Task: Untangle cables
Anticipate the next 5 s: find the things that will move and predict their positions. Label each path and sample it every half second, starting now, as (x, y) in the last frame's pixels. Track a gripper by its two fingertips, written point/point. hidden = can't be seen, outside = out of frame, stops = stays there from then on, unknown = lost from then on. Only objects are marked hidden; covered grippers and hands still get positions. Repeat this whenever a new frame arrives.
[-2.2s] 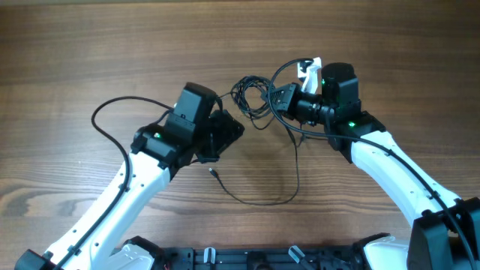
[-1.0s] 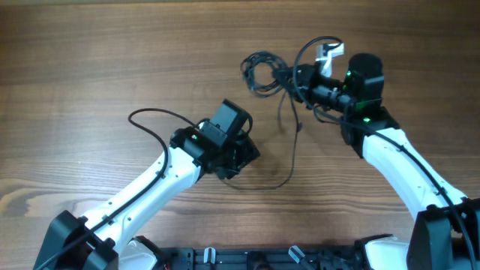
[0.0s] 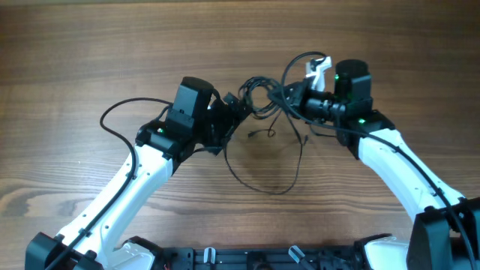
tangled black cables: (265, 119) (255, 125) (250, 129) (245, 134) (236, 130) (232, 124) (235, 135) (241, 138) (245, 143) (254, 150) (253, 140)
robot's left gripper: (232, 132)/(251, 107) (239, 130)/(252, 104) (245, 122)/(248, 114) (229, 123)/(229, 123) (218, 117)/(218, 117) (229, 100)/(229, 100) (216, 127)/(216, 127) (203, 117)/(203, 116) (224, 127)/(224, 127) (245, 136)/(245, 137) (221, 119)/(236, 115)
robot's right gripper: (267, 96)/(268, 96) (256, 103)/(256, 103) (251, 107)/(252, 107) (247, 104)/(268, 119) (238, 126)/(263, 122) (239, 123)/(262, 115) (267, 112)/(267, 112) (275, 110)/(293, 110) (264, 128)/(270, 110) (250, 127)/(250, 126) (255, 108)/(256, 108)

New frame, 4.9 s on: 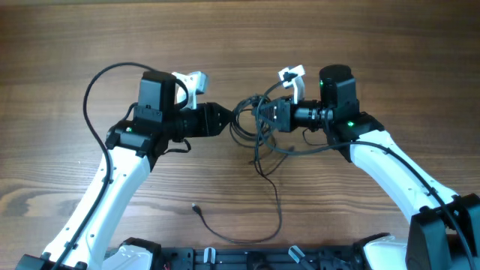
tangled black cables: (253, 141) (251, 137) (244, 138) (235, 134) (234, 127) (228, 117) (214, 106) (213, 100) (218, 96) stops
robot's left gripper: (219, 116)/(232, 115) (231, 126)/(245, 121) (226, 121)/(227, 121) (212, 115)/(213, 115) (217, 105)/(218, 105) (219, 99)/(219, 98) (195, 95)/(195, 95) (208, 85)/(209, 85) stops
robot's right gripper: (254, 111)/(255, 110) (255, 107)/(256, 108) (247, 115)/(261, 118) (252, 119)/(267, 115) (239, 127)/(251, 123) (230, 134)/(242, 130) (239, 128)/(262, 121) (225, 133)/(238, 107) (223, 145)/(227, 125) (221, 141)/(230, 113) (217, 139)/(219, 133)

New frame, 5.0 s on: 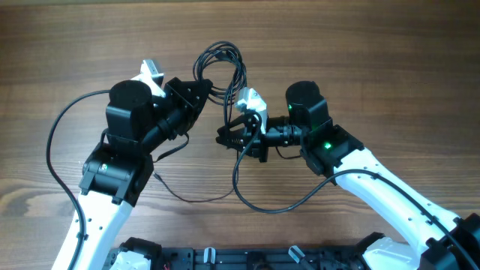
tangled black cables: (221, 94) (223, 100) (245, 110) (243, 109) (243, 110) (248, 122) (253, 138) (252, 135) (250, 136) stops
robot's left gripper: (208, 83)/(208, 83) (206, 85)/(206, 85) (234, 96)/(235, 96) (242, 101)/(242, 101) (260, 111)/(260, 111) (236, 107)/(236, 107) (247, 131)/(247, 132) (248, 132)/(248, 133) (248, 129)/(248, 129) (249, 124)/(249, 124) (250, 112)/(250, 112)
robot's right gripper: (218, 139)/(219, 134) (229, 136)/(230, 136) (250, 111)/(251, 111) (256, 105)/(256, 105) (252, 102)/(253, 102) (272, 96)/(288, 96) (268, 118)/(271, 92) (262, 116)/(262, 112) (275, 89)/(280, 86) (273, 103)/(278, 88) (274, 112)/(276, 90)

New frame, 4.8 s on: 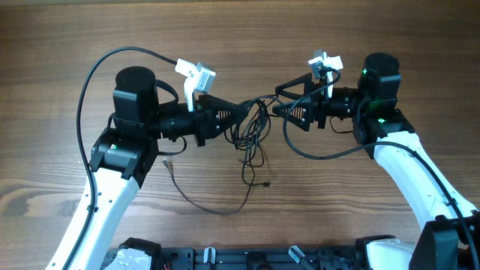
tangled black cables: (247, 137) (247, 135) (247, 133) (256, 143) (264, 128) (270, 110) (269, 115) (264, 118) (264, 121) (285, 125) (337, 113)
robot's left gripper: (246, 111)/(246, 112) (251, 112)/(251, 112) (248, 106)/(248, 106) (266, 118)/(266, 118) (259, 120)/(272, 131) (246, 112)/(274, 123) (251, 107)/(267, 110) (246, 101)/(246, 101) (257, 107)/(257, 107) (270, 119)/(270, 119) (258, 108)/(262, 109)
robot's right gripper: (274, 109)/(276, 90) (283, 97)/(294, 82) (284, 106)/(288, 92) (259, 123)/(262, 97) (272, 100)/(272, 99) (282, 94)/(283, 94) (278, 108)/(278, 108) (278, 103)/(294, 109) (277, 95)/(297, 97) (299, 89)/(322, 102) (348, 82)/(369, 103)

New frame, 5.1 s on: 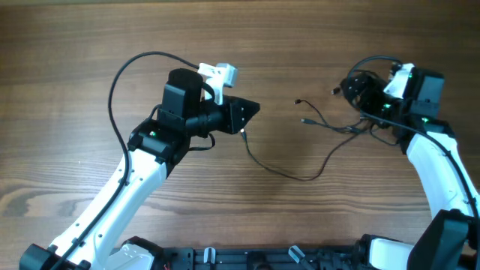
tangled black cables: (349, 110) (350, 109) (349, 106) (293, 121) (259, 130) (259, 130) (259, 130) (259, 130) (262, 131) (279, 135) (283, 138)
robot's left gripper: (251, 105)/(258, 106) (230, 109)/(260, 109) (228, 113)/(259, 112) (228, 113)/(259, 112) (228, 113)/(259, 112) (228, 113)/(259, 112) (228, 113)/(259, 112) (228, 113)/(259, 112) (230, 106)/(261, 107) (233, 114)/(264, 115) (259, 136)/(288, 127)
robot's right gripper: (342, 83)/(363, 102) (364, 77)/(393, 97) (366, 103)/(375, 108) (280, 115)/(280, 115) (292, 105)/(313, 106) (290, 112)/(300, 112) (279, 129)/(284, 129) (277, 130)/(279, 130) (278, 137)/(278, 137) (285, 122)/(285, 122) (287, 121)/(288, 121)

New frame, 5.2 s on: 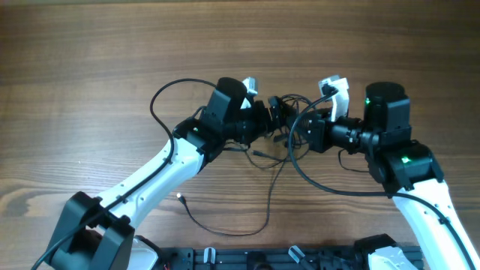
tangled black cables: (283, 138) (283, 138) (265, 135) (251, 137) (254, 142) stops
robot's left gripper: (271, 125)/(297, 112) (294, 126)/(306, 118) (243, 147)/(243, 147) (169, 144)/(169, 144) (205, 123)/(208, 121) (217, 128)/(236, 117) (217, 107)/(243, 104) (229, 101)/(252, 98) (237, 118)/(251, 117) (247, 114)/(250, 114) (249, 119)/(252, 120)
robot's right gripper: (289, 120)/(289, 120) (290, 121)/(290, 121) (339, 97)/(339, 97) (435, 101)/(435, 102) (380, 94)/(392, 106) (308, 112)/(328, 122) (293, 118)/(316, 127) (295, 118)/(317, 128) (300, 119)/(318, 128) (299, 108)/(315, 115) (300, 106)/(316, 114)

